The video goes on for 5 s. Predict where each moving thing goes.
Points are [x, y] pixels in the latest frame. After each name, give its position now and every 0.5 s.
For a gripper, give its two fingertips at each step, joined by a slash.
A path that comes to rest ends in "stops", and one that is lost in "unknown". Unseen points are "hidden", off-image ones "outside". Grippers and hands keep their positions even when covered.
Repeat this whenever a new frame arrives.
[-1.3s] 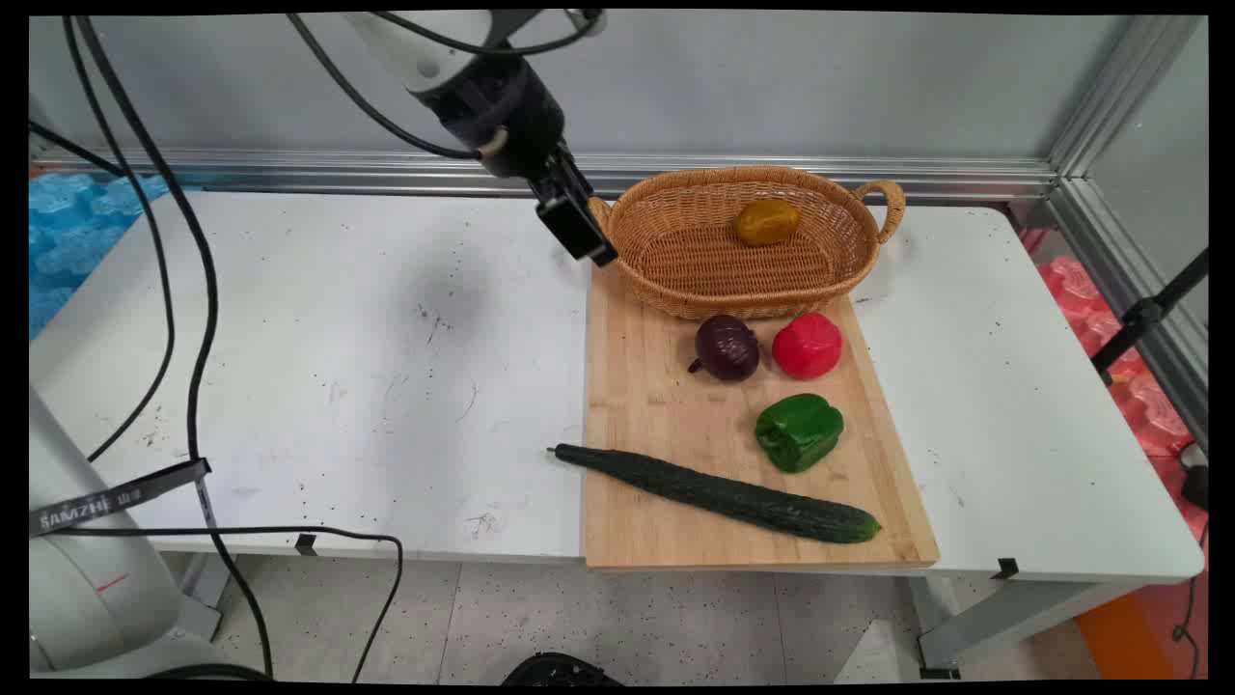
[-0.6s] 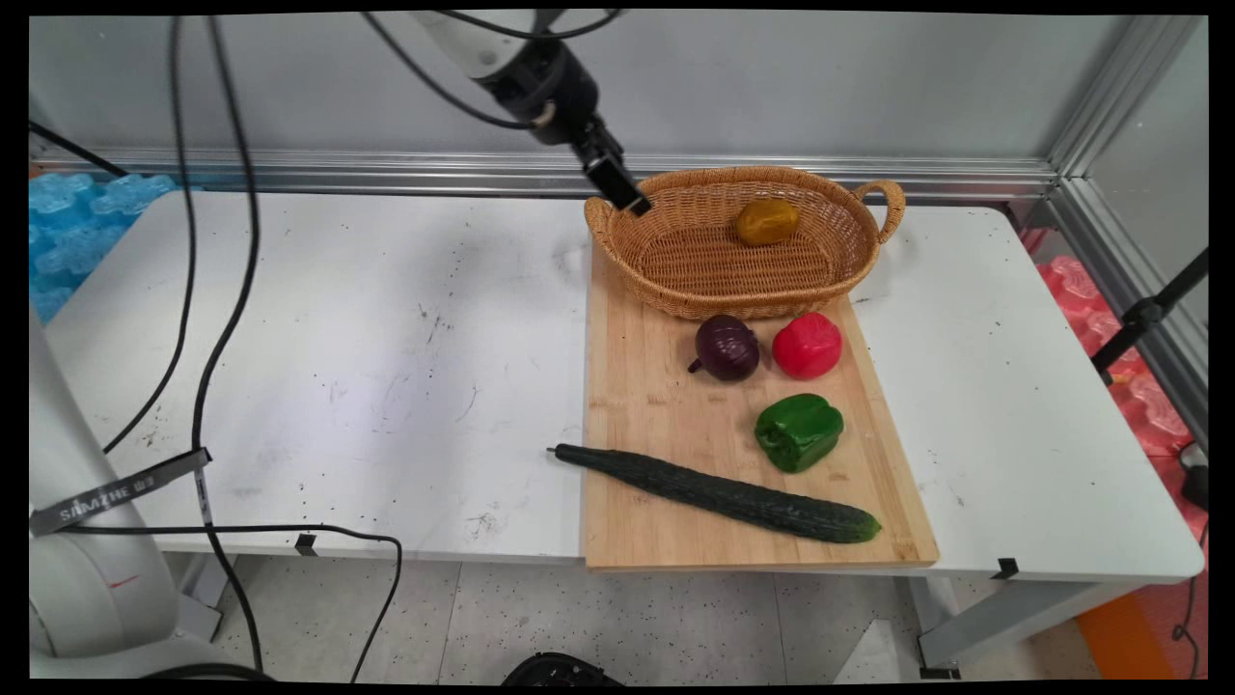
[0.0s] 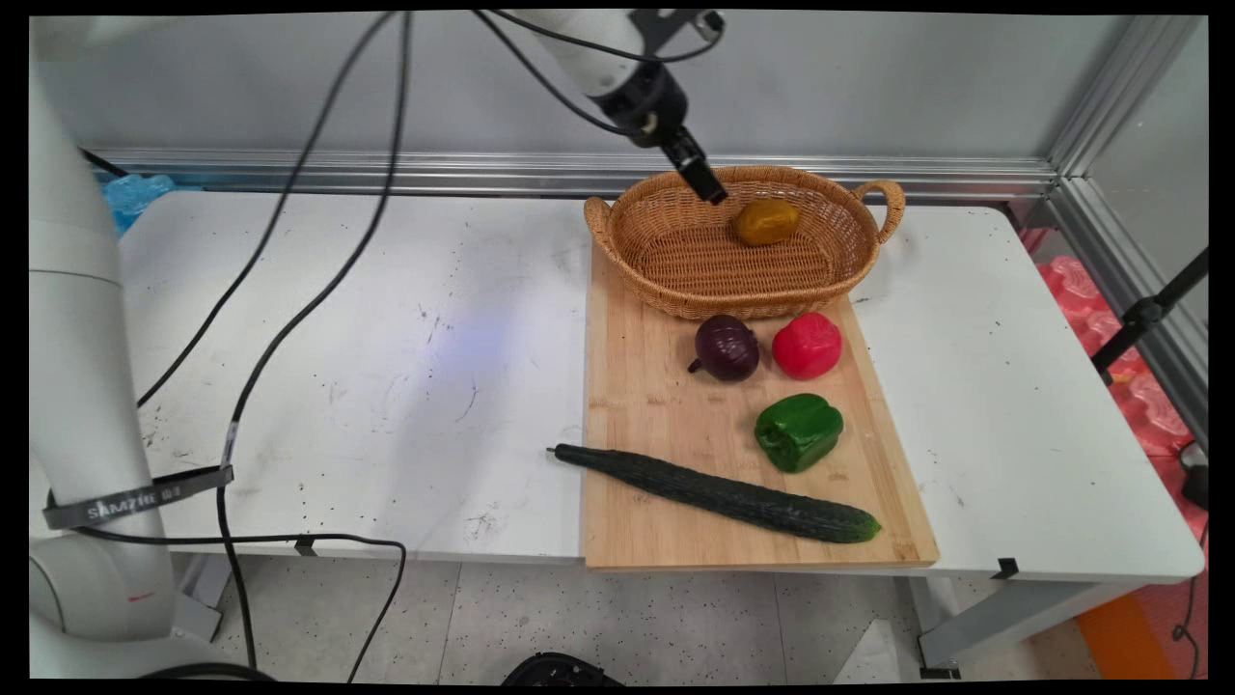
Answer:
yellow potato: [766, 222] [766, 222] [766, 222] [767, 223] [768, 201] [756, 161] [726, 152] [691, 185] [660, 241] [647, 301] [646, 342]
black robot gripper: [718, 199]/[704, 187] [756, 215]/[742, 197] [776, 230]/[762, 209] [783, 238]/[770, 216] [783, 214]/[769, 194] [772, 175]/[758, 156] [745, 165]/[729, 148] [712, 196]/[695, 179] [681, 256]/[666, 236] [667, 318]/[653, 293] [662, 363]/[649, 338]

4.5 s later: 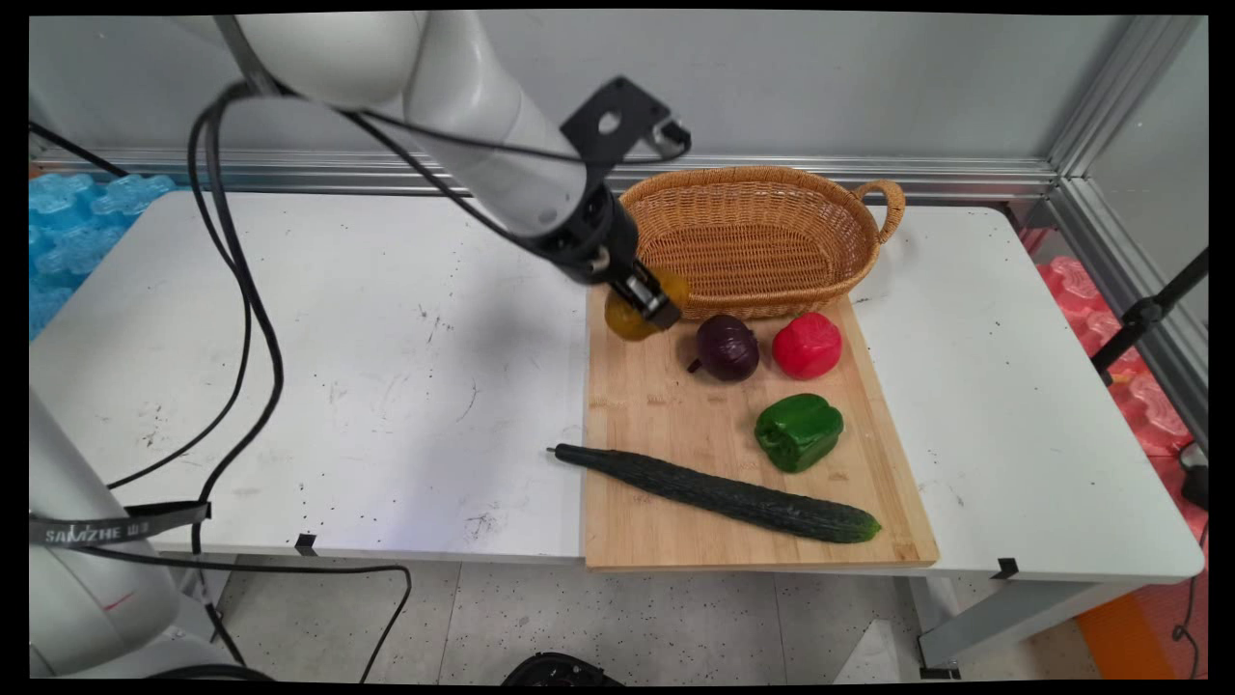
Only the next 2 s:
yellow potato: [646, 305] [646, 345] [650, 359] [653, 371] [656, 380]
black robot gripper: [666, 322]/[652, 297] [662, 366]/[649, 341] [665, 380]/[651, 354] [667, 393]/[654, 366] [670, 402]/[656, 375]

